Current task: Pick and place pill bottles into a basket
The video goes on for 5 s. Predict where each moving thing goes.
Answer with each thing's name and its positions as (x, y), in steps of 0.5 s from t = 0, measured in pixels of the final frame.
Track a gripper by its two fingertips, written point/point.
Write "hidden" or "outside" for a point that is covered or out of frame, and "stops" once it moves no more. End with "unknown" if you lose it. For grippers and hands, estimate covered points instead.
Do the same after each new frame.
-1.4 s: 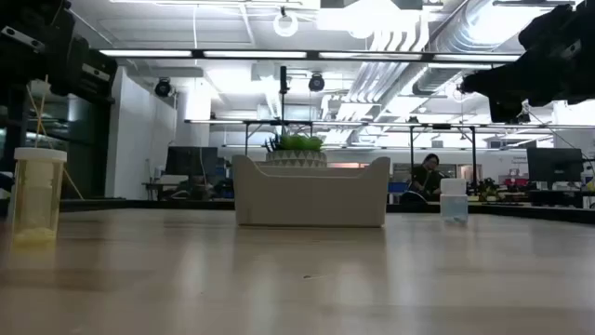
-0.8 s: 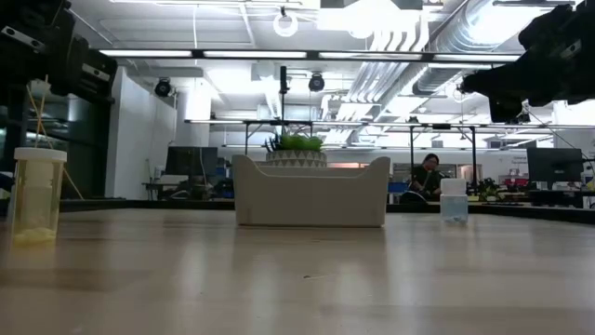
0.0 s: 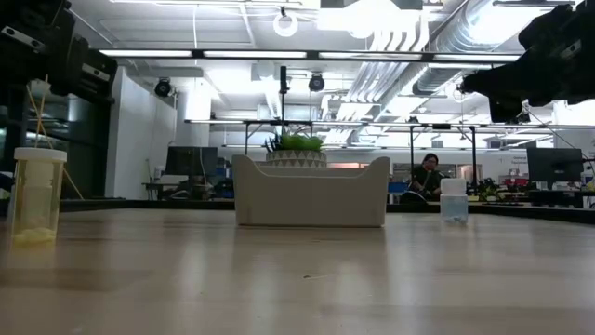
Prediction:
robot's left gripper: (71, 29)/outside (71, 29)/outside (72, 30)/outside (109, 46)/(68, 16) (151, 76)/(137, 50) (159, 89)/(155, 65) (159, 89)/(155, 66) (159, 91)/(155, 68) stops
robot's right gripper: (466, 83)/(465, 83) (465, 83)/(465, 83) (465, 83)/(465, 83) (465, 83)/(465, 83) (466, 81)/(466, 82) (458, 83)/(457, 85) (442, 57)/(441, 77) (426, 100)/(435, 115) (433, 149)/(437, 157) (442, 178)/(448, 178) (443, 204)/(450, 199)

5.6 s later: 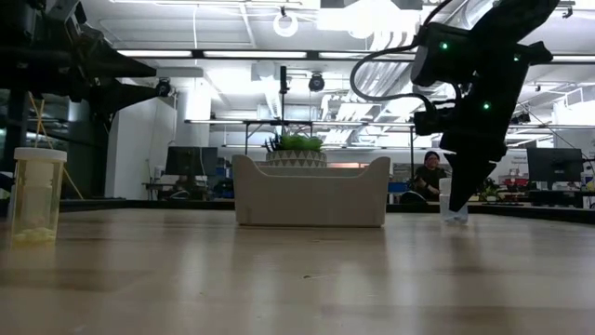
small clear bottle with blue pills: (454, 200) (415, 162) (350, 130) (338, 152) (345, 191) (345, 196) stops
robot's right gripper: (451, 213)/(454, 211) (412, 167)/(419, 171) (349, 111)/(356, 120) (330, 157)/(336, 160) (337, 177)/(344, 180) (317, 154)/(326, 160) (354, 57)/(344, 72) (593, 79)/(534, 113) outside outside outside

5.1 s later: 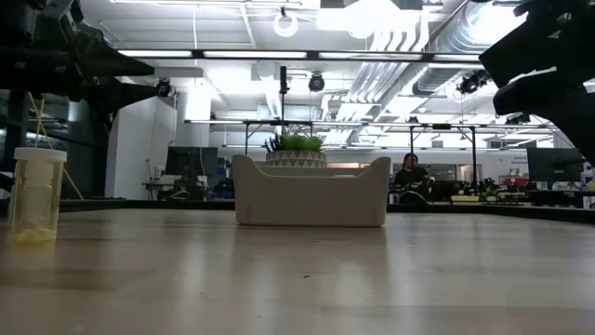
translucent white pill bottle: hidden hidden hidden hidden hidden hidden (349, 104) (349, 129) (359, 159) (362, 168) hidden
robot's right gripper: outside outside outside outside outside outside (376, 103)/(374, 107) (346, 141)/(348, 148) (364, 162)/(363, 165) (367, 159)/(363, 165) (354, 153)/(353, 159)

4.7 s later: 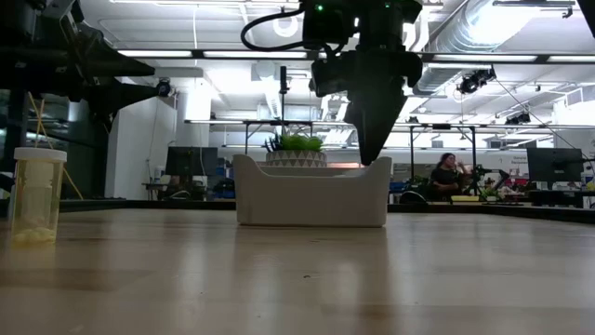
clear bottle with reddish pills: hidden hidden hidden hidden hidden hidden hidden hidden (333, 100) (344, 128) hidden
robot's right gripper: (367, 159)/(363, 165) (319, 112)/(320, 121) outside/(398, 17) outside outside outside outside outside (433, 103)/(424, 109) (343, 121)/(344, 126) (360, 160)/(358, 163)

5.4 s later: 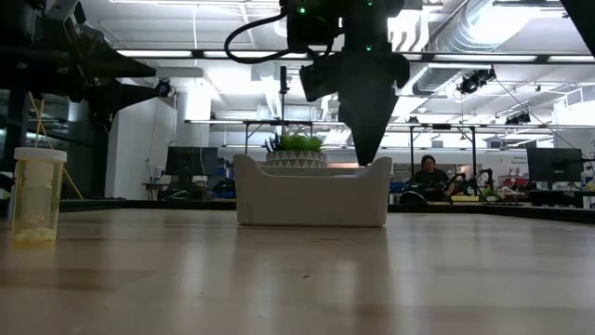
white pill bottle: (30, 194) (30, 194) (30, 194) (30, 194) (30, 194) (30, 194) (30, 194) (30, 194) (30, 194) (30, 194) (47, 187)
robot's left gripper: (159, 94)/(155, 71) (159, 94)/(155, 71) (159, 94)/(155, 71) (159, 92)/(155, 69) (152, 13)/outside (190, 17)/outside (103, 110)/(92, 80) (67, 160)/(60, 140) (41, 180)/(41, 164) (34, 195)/(42, 183) (32, 198)/(38, 188)
robot's right gripper: (365, 162)/(361, 166) (289, 31)/(292, 46) (375, 10)/(373, 23) (437, 61)/(437, 64) (434, 84)/(434, 86) (434, 86)/(434, 88) (435, 94)/(434, 96) stops

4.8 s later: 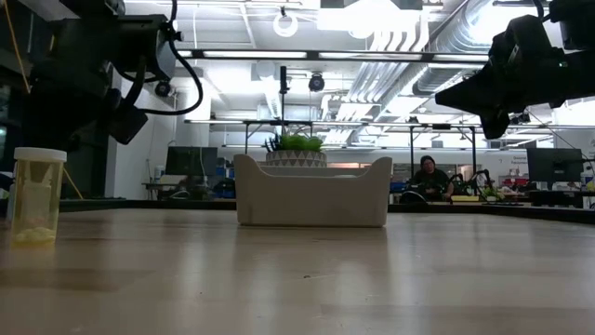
white pill bottle: (30, 194) (73, 177) (167, 159) (274, 140) (274, 168) (274, 181) (280, 187) hidden hidden hidden hidden
robot's left gripper: (31, 199)/(38, 187) (46, 191)/(51, 183) (232, 79)/(239, 63) (270, 138)/(275, 132) (264, 173)/(268, 173) (261, 174)/(264, 173) (257, 160)/(260, 158) (234, 93)/(242, 71) (130, 92)/(101, 66) (90, 126)/(53, 109) (76, 156)/(36, 145)
robot's right gripper: (435, 97)/(435, 98) (435, 98)/(435, 98) (435, 104)/(435, 104) (435, 105)/(435, 105) (435, 107)/(435, 108) (435, 108)/(435, 108) (436, 109)/(436, 109) (436, 108)/(436, 109) (436, 109)/(436, 109) (437, 116)/(437, 116) (437, 116)/(437, 116)

